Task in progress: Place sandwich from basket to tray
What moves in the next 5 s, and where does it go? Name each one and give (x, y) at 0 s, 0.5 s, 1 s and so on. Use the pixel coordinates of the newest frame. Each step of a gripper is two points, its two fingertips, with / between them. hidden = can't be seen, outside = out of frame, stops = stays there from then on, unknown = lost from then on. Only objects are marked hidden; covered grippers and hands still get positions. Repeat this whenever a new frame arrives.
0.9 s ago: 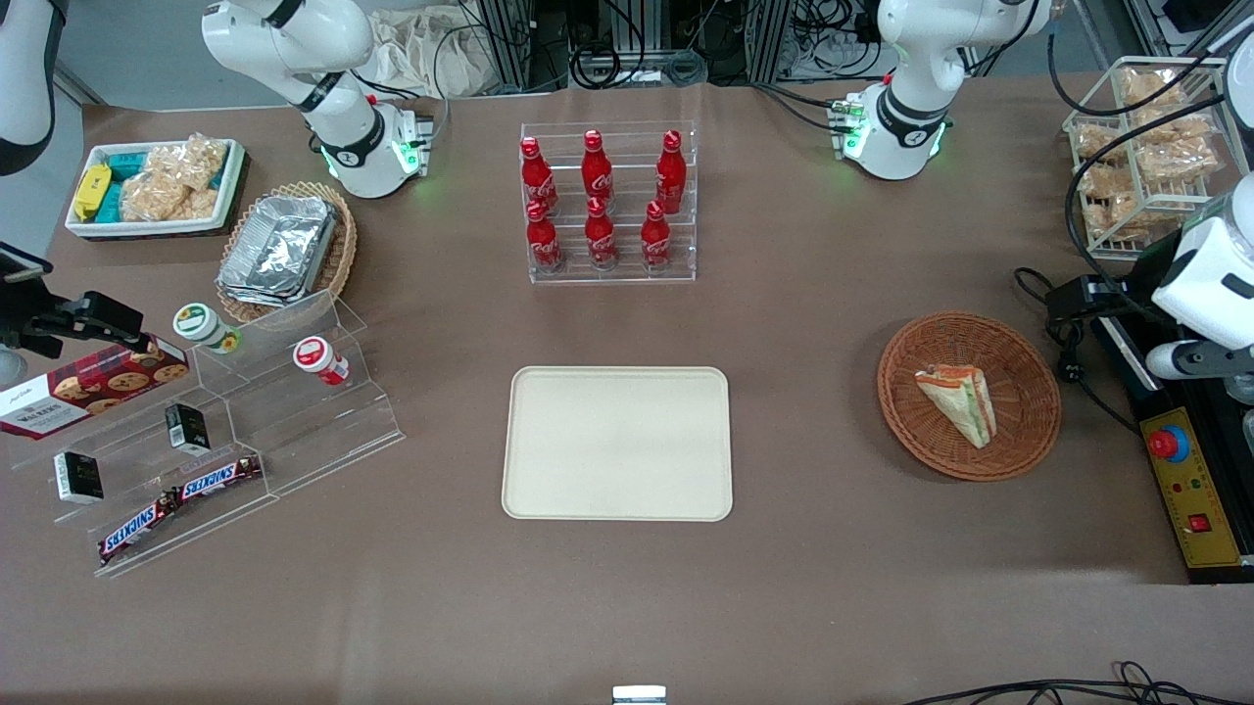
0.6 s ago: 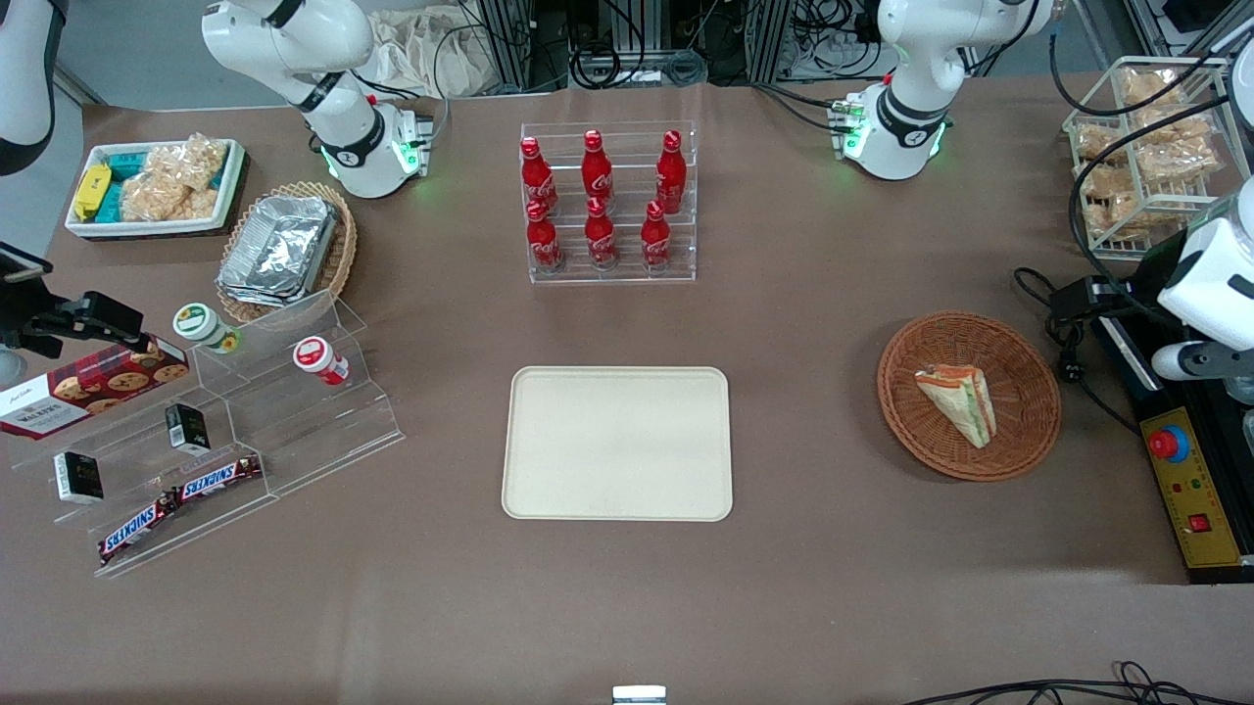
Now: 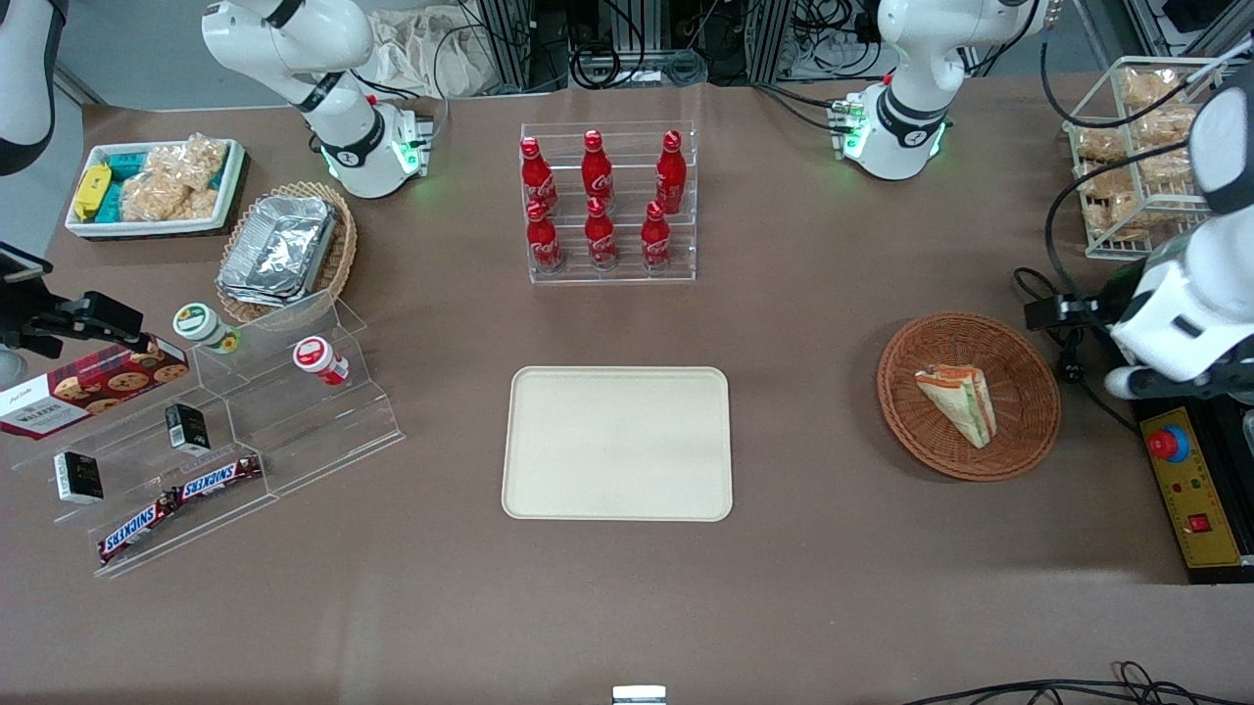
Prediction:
wrapped triangular sandwich: (960, 401) (960, 401) (960, 401) (960, 398) (975, 381) (1001, 356) hidden hidden hidden hidden (703, 441)
gripper: (1031, 333)/(1108, 326) (974, 375)/(1036, 365) (955, 404)/(1002, 382) (948, 420)/(983, 398) (975, 397)/(991, 388) (986, 355)/(998, 351) (809, 373)/(820, 372) (716, 410)/(725, 411) (700, 436)/(708, 437) (695, 429)/(738, 430) (804, 417)/(873, 415)

